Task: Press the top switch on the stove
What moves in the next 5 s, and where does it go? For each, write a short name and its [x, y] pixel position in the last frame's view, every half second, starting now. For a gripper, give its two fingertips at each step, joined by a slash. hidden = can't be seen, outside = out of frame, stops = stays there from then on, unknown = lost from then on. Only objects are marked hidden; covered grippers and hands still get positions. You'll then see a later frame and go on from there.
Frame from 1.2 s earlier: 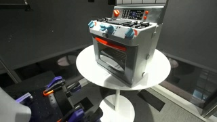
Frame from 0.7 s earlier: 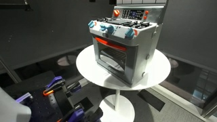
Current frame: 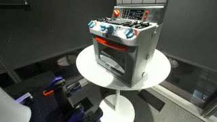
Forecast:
black robot gripper: outside outside outside [138, 8]/[157, 7] [138, 9]/[157, 9] [139, 11]/[157, 11] [141, 15]/[158, 14] [143, 15]/[161, 15] [145, 15]/[162, 15] stops

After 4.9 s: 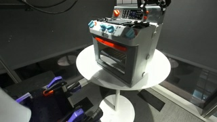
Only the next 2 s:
black robot gripper: [146, 16]/[163, 14] [146, 15]/[164, 14] [145, 13]/[162, 14] [139, 9]/[156, 11] [133, 6]/[150, 9]

